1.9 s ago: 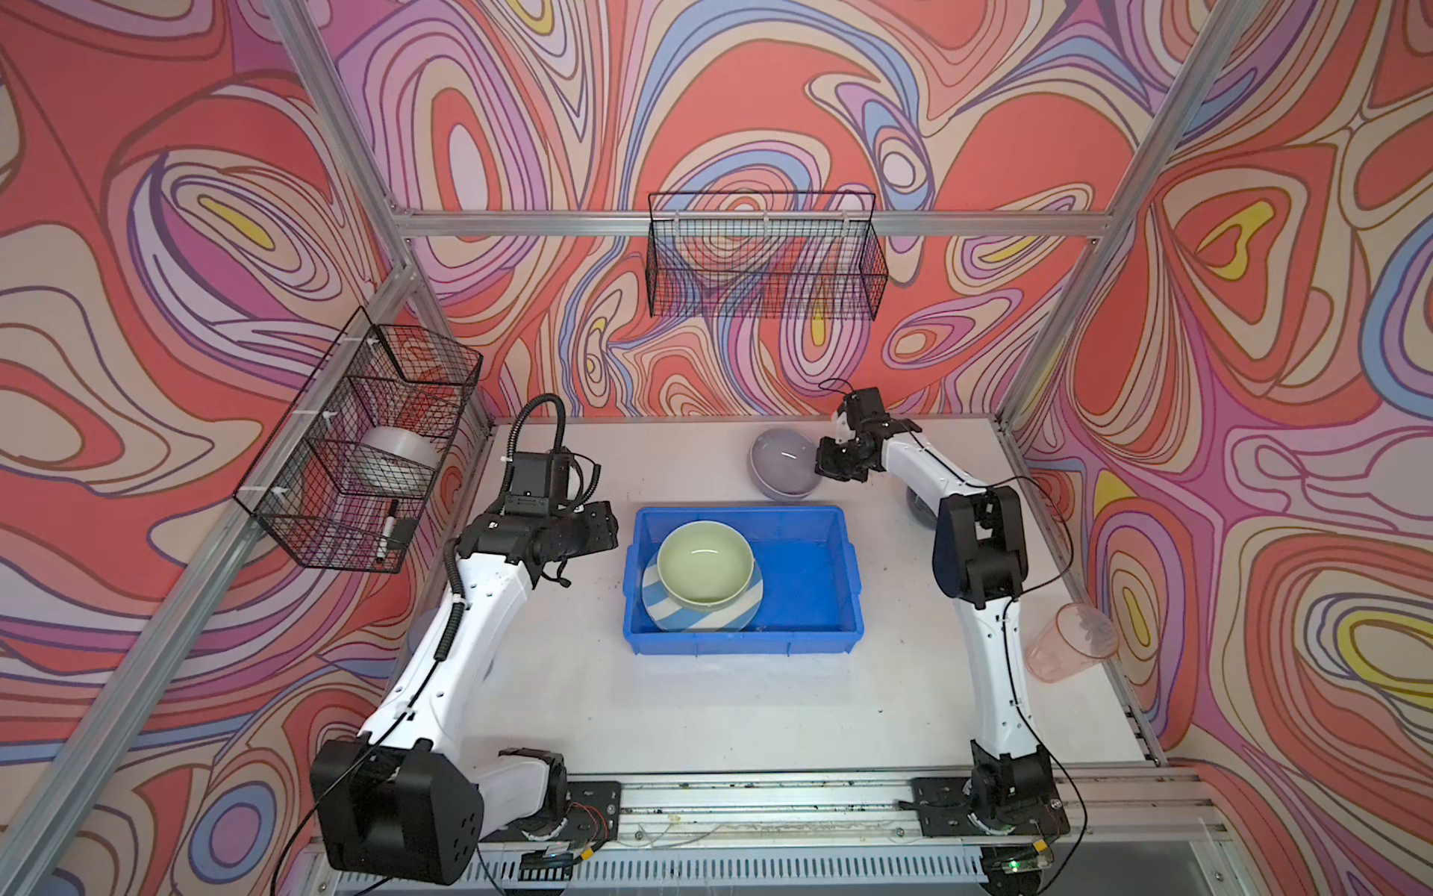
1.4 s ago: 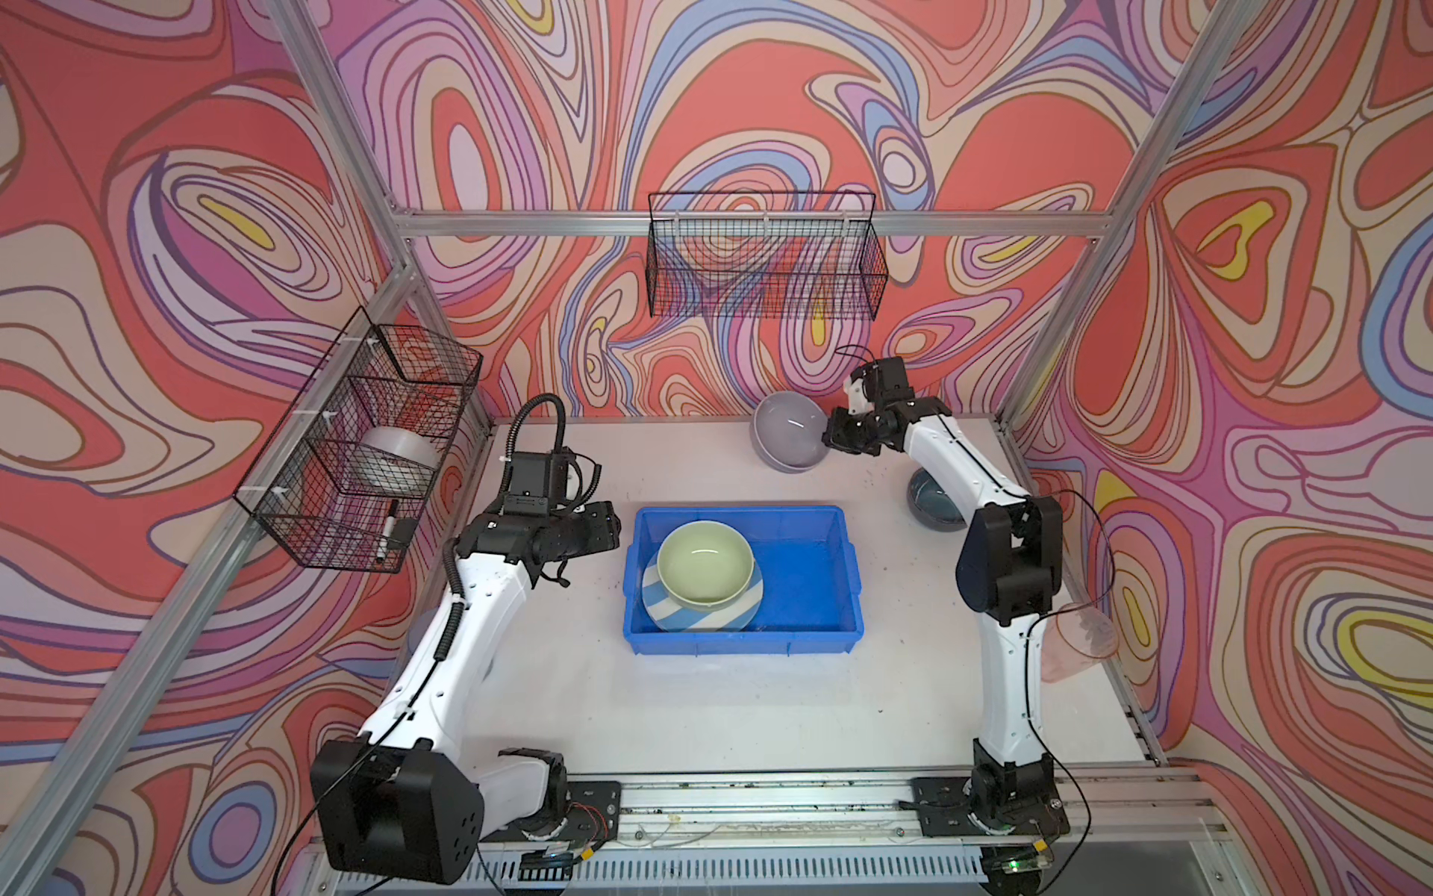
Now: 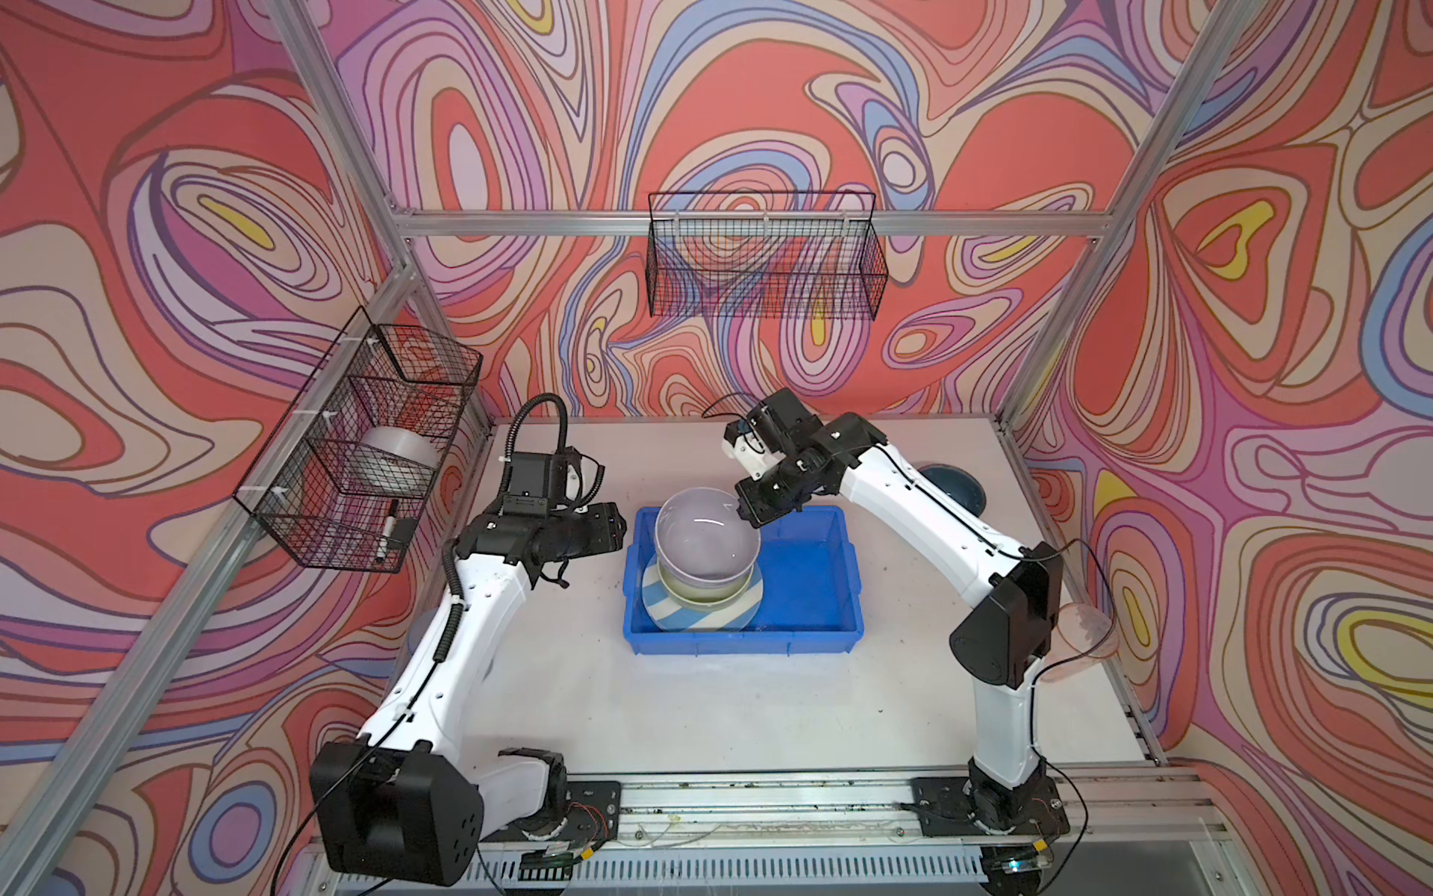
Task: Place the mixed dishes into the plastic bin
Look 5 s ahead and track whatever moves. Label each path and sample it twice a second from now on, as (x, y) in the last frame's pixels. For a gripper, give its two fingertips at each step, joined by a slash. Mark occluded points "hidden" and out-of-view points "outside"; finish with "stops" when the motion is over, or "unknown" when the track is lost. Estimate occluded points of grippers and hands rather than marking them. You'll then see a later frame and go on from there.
robot's right gripper: (743, 513)/(746, 512) (745, 527)/(748, 526) (742, 532)/(745, 530) (742, 534)/(745, 533) (737, 532)/(746, 528) (752, 506)/(780, 496) (885, 463)/(923, 469) (963, 469)/(998, 483) (967, 502)/(994, 513) (968, 517)/(978, 523) (967, 518)/(971, 520)

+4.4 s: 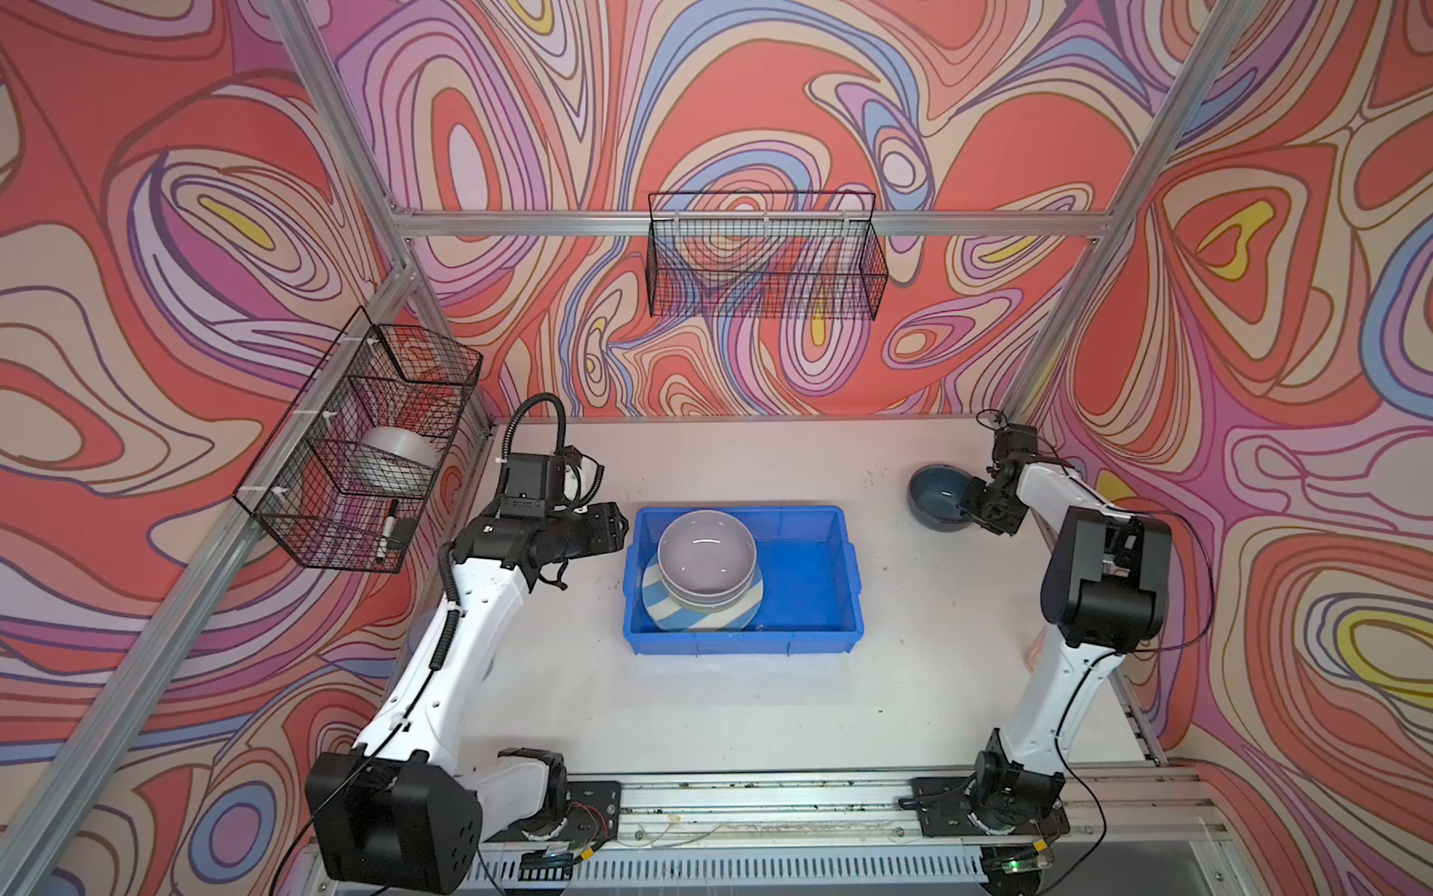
dark teal bowl: (945, 497) (939, 502) (925, 497) (873, 486) (784, 491) (733, 519) (708, 547) stops
robot's right gripper: (968, 516)/(983, 524) (968, 517)/(973, 519) (967, 511)/(971, 513) (906, 484)/(910, 485) (810, 484)/(814, 483) (744, 512)/(748, 511) (737, 530)/(741, 528) (735, 534)/(739, 532) (727, 533)/(739, 527) (723, 531)/(742, 523) (738, 531)/(764, 520)

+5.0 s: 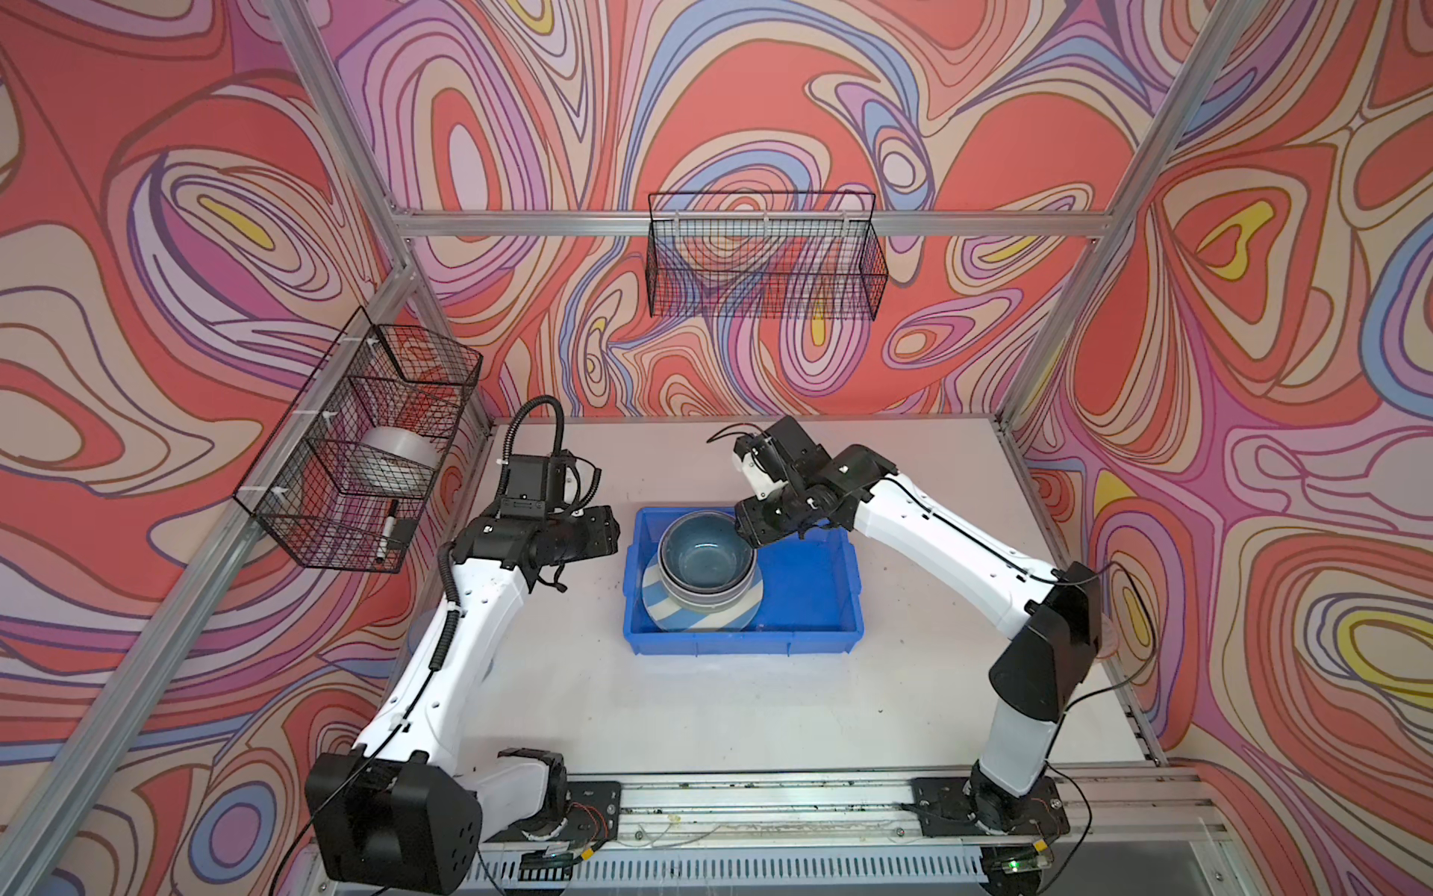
translucent blue cup: (463, 656) (463, 656) (463, 656) (463, 656) (463, 656) (463, 656) (463, 656) hidden (480, 603) (549, 542) (616, 493)
robot's left gripper: (585, 536)/(617, 530) (514, 567)/(552, 559) (464, 590)/(504, 587) (468, 596)/(503, 596) (455, 607)/(484, 606) (459, 613)/(481, 612) (465, 621)/(479, 621) (481, 621)/(483, 621) (504, 586)/(506, 586) (562, 534)/(564, 534) (629, 490)/(631, 491)
robot's right gripper: (738, 531)/(764, 520) (763, 562)/(796, 549) (759, 562)/(791, 550) (778, 544)/(811, 534) (778, 532)/(812, 523) (782, 528)/(815, 521) (793, 515)/(825, 509) (798, 512)/(830, 507) (807, 526)/(839, 523) (810, 529)/(843, 527) (819, 524)/(853, 523)

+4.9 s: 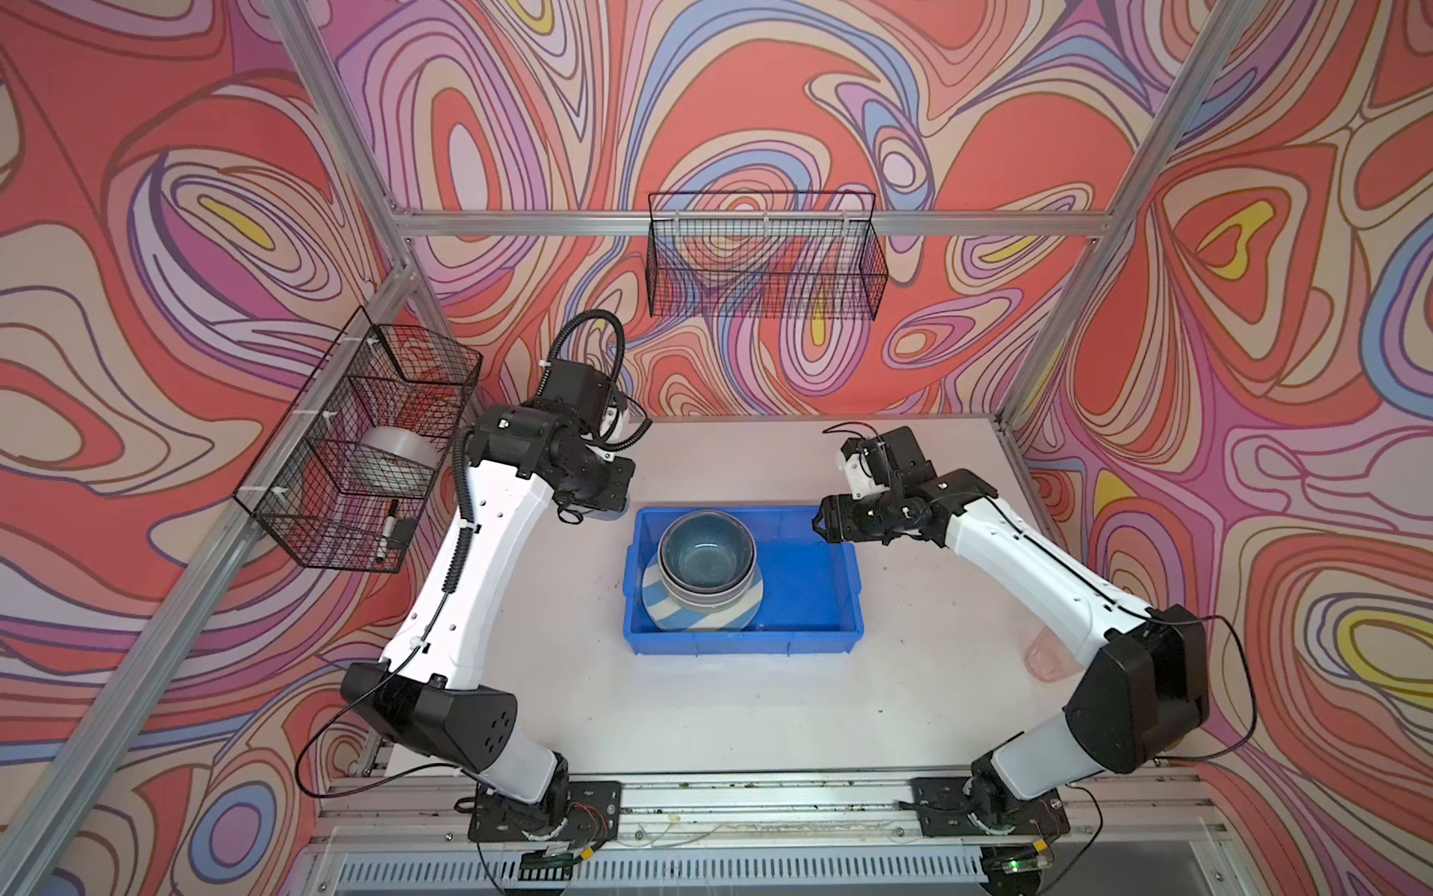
translucent blue cup: (593, 493) (678, 493) (732, 505) (774, 513) (799, 525) (813, 532) stops
robot's left gripper: (612, 493)/(614, 493) (686, 496)/(687, 497) (735, 509)/(736, 509) (792, 515)/(793, 516) (823, 532)/(824, 533) (827, 538)/(828, 539) (828, 545)/(831, 547) (830, 529)/(843, 540) (808, 509)/(833, 529) (681, 511)/(715, 524) (596, 522)/(635, 525)
robot's right gripper: (815, 525)/(849, 524) (838, 519)/(873, 521) (827, 515)/(856, 517) (869, 507)/(905, 512) (922, 494)/(965, 502) (933, 497)/(976, 506) (936, 500)/(979, 510) (934, 504)/(981, 514) (943, 509)/(991, 519) (1010, 556)/(1060, 570) (1057, 578)/(1092, 594)

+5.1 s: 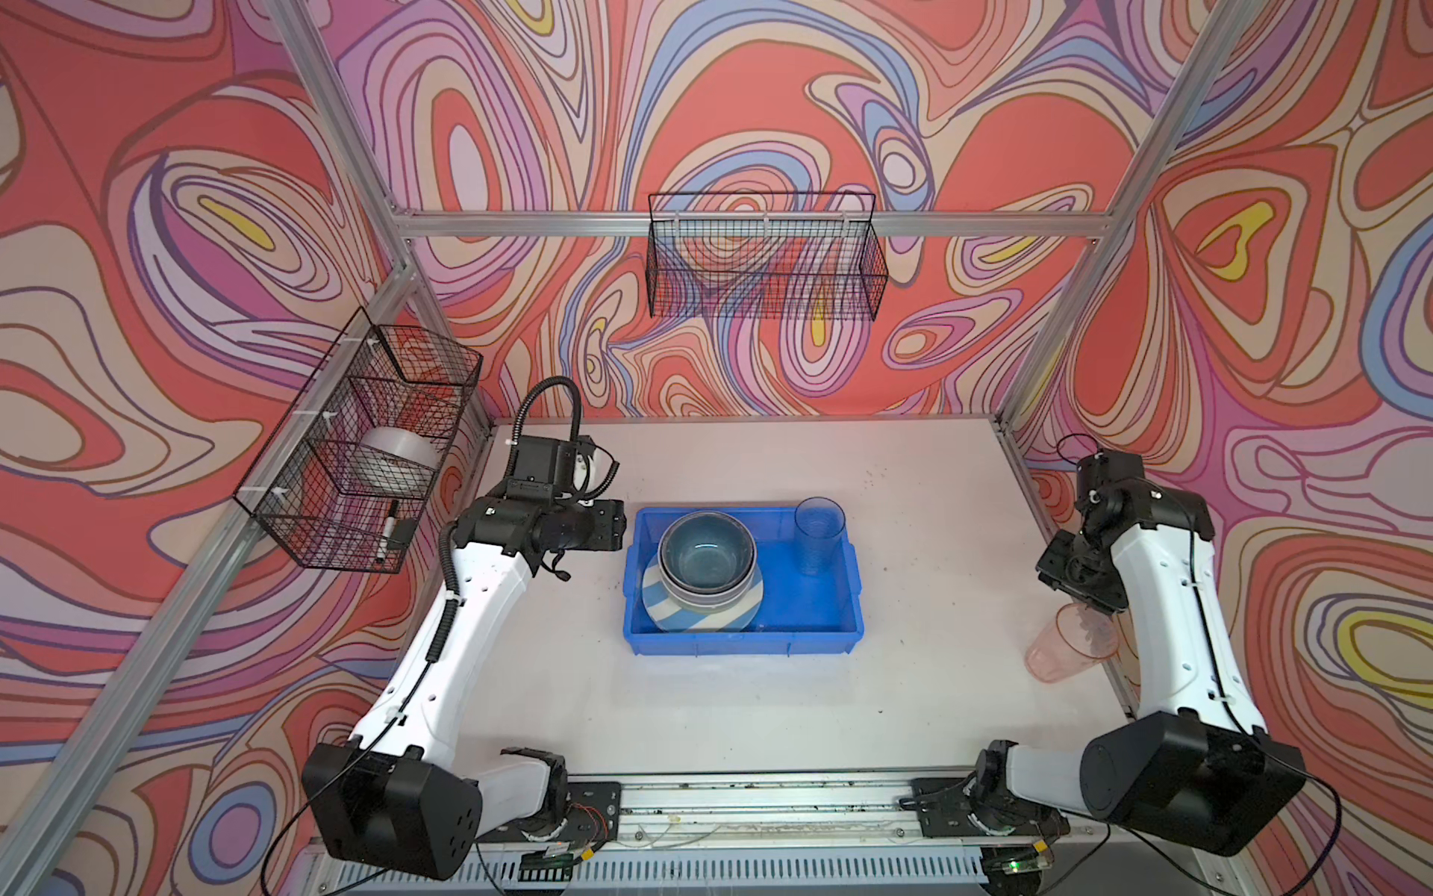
translucent pink cup: (1070, 643) (1070, 643) (1070, 643) (1067, 646) (1067, 634) (1061, 590) (1034, 539) (952, 519) (869, 544) (827, 583) (831, 598)
robot's left gripper: (586, 523)/(625, 524) (578, 531)/(616, 531) (579, 531)/(617, 530) (577, 531)/(615, 530) (574, 531)/(612, 530) (565, 530)/(605, 529) (554, 530)/(594, 528) stops
robot's right gripper: (1058, 587)/(1090, 604) (1048, 603)/(1071, 617) (1041, 613)/(1061, 626) (1043, 621)/(1046, 623) (1041, 614)/(1044, 616) (1053, 569)/(1056, 571) (1012, 516)/(1016, 517) (948, 492)/(952, 493) (816, 541)/(819, 540) (806, 577)/(808, 576) (808, 599)/(811, 598)

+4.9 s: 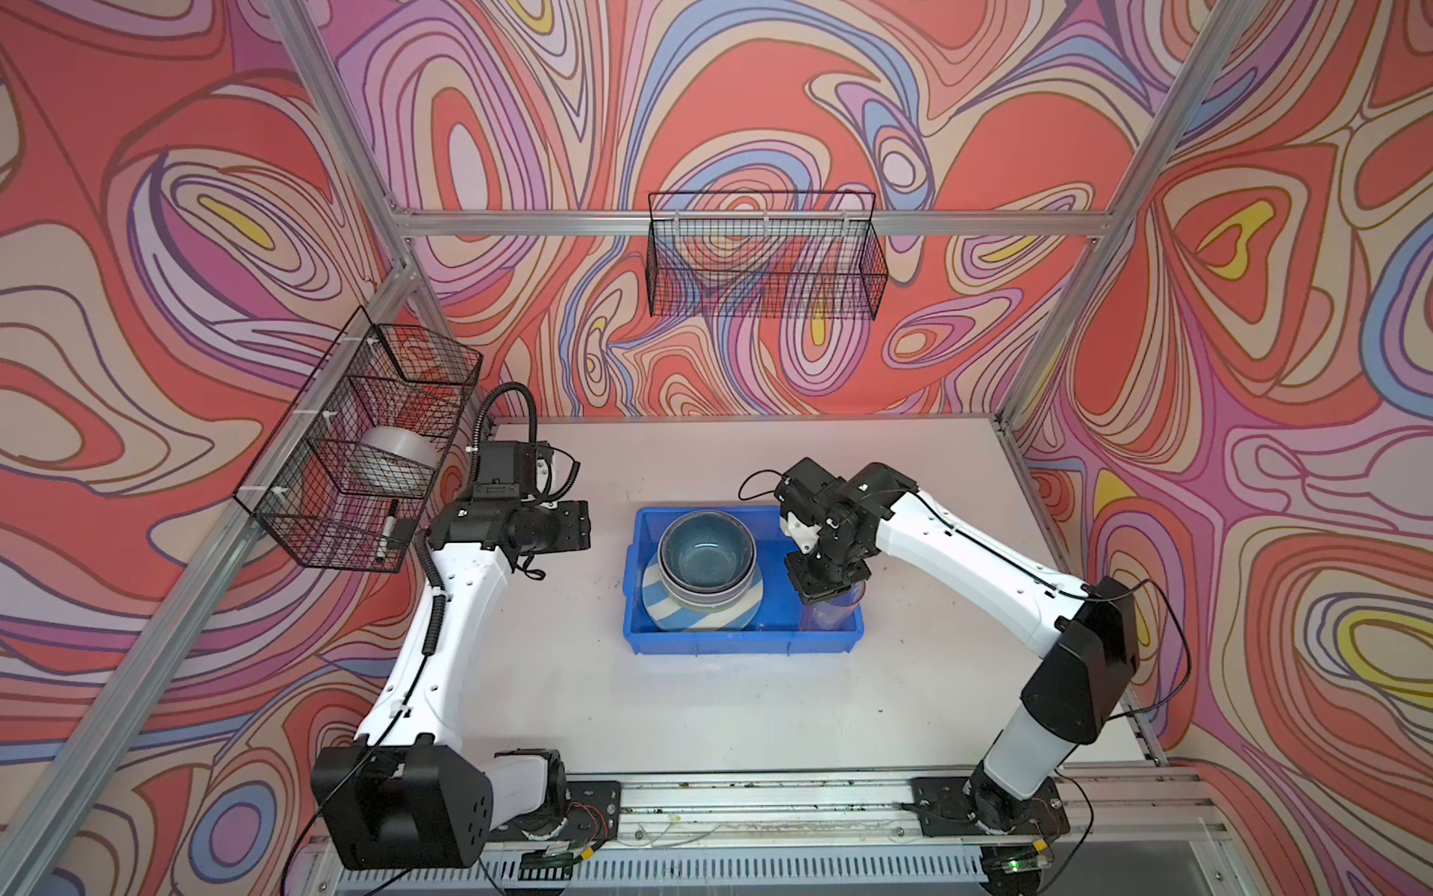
robot's right gripper: (808, 598)/(811, 597) (809, 604)/(812, 603) (806, 606)/(814, 604) (798, 603)/(821, 597) (817, 521)/(863, 520) (923, 468)/(981, 482) (948, 503)/(1004, 520) (956, 515)/(1009, 536) (954, 514)/(1005, 536) (946, 508)/(997, 529) (932, 505)/(982, 520)

